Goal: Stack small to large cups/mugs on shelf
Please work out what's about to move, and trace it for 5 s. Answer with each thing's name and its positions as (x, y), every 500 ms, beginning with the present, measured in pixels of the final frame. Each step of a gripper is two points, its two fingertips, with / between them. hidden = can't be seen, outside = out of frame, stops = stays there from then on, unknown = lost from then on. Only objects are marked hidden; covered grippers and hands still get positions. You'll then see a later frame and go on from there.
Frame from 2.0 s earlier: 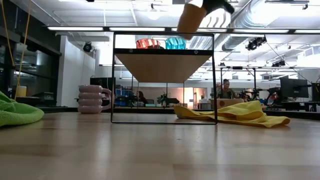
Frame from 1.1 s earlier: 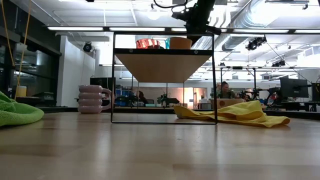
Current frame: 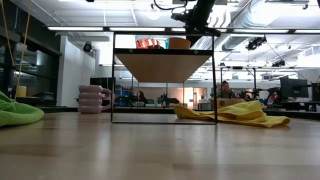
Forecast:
robot's left gripper: outside outside outside outside outside outside outside outside outside outside (93, 56)/(101, 53)
robot's right gripper: (188, 49)/(188, 49) (185, 47)/(189, 49) (183, 47)/(187, 48) (183, 47)/(187, 48) (182, 44)/(186, 46) (203, 38)/(206, 38) (242, 54)/(245, 56) (213, 10)/(213, 15) outside outside outside

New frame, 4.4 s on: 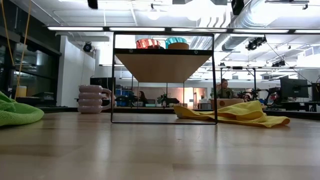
pink ribbed mug: (93, 99) (93, 99) (93, 99) (93, 99) (93, 99) (93, 99) (93, 99) (84, 98) (86, 78) (83, 32) hidden
robot's left gripper: outside (97, 47)/(105, 43) (89, 73)/(95, 73) (91, 79)/(96, 80) (91, 84)/(95, 86) (92, 85)/(96, 86) (90, 87)/(94, 89) (90, 88)/(91, 89) (93, 65)/(93, 65) (88, 10)/(88, 9) outside

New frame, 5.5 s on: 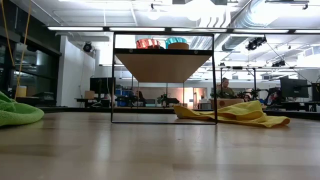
pink ribbed mug: hidden hidden (138, 15) (146, 29) (148, 39) (148, 42) stops
robot's left gripper: outside outside outside (143, 18)/(143, 17) (146, 25)/(146, 24) (149, 30)/(149, 27) (153, 31)/(154, 27) (159, 15)/(161, 9) outside (137, 4)/(137, 4) (145, 27)/(145, 27)

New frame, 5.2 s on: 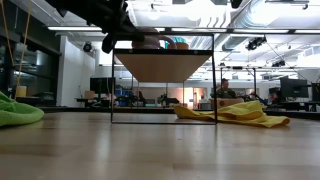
robot's left gripper: (146, 32)/(146, 32) (145, 35)/(145, 35) outside outside outside outside outside outside outside stops
robot's right gripper: outside outside outside outside outside outside outside/(263, 1) outside/(306, 23) outside outside outside

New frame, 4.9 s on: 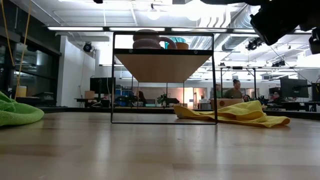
clear glass mug: hidden hidden hidden hidden hidden (242, 26) hidden hidden (199, 15) (197, 39) (196, 42)
robot's right gripper: outside outside outside outside (285, 24)/(285, 24) outside outside outside (200, 4)/(200, 4) (189, 31)/(189, 31) (184, 37)/(184, 37)

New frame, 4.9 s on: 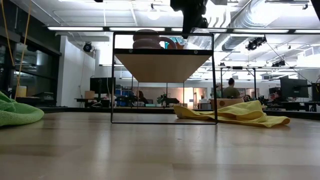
clear glass mug: (196, 42) (195, 43) (194, 43) (193, 44) (193, 44) (193, 44) (193, 44) (193, 44) (193, 44) (190, 44) (187, 45)
robot's right gripper: (186, 37)/(186, 37) (182, 40)/(182, 41) (179, 40)/(180, 40) (175, 38)/(177, 41) (195, 6)/(195, 8) (215, 8)/(215, 8) outside (212, 15)/(212, 15) (207, 43)/(207, 43) (203, 46)/(203, 46) (202, 48)/(202, 48)

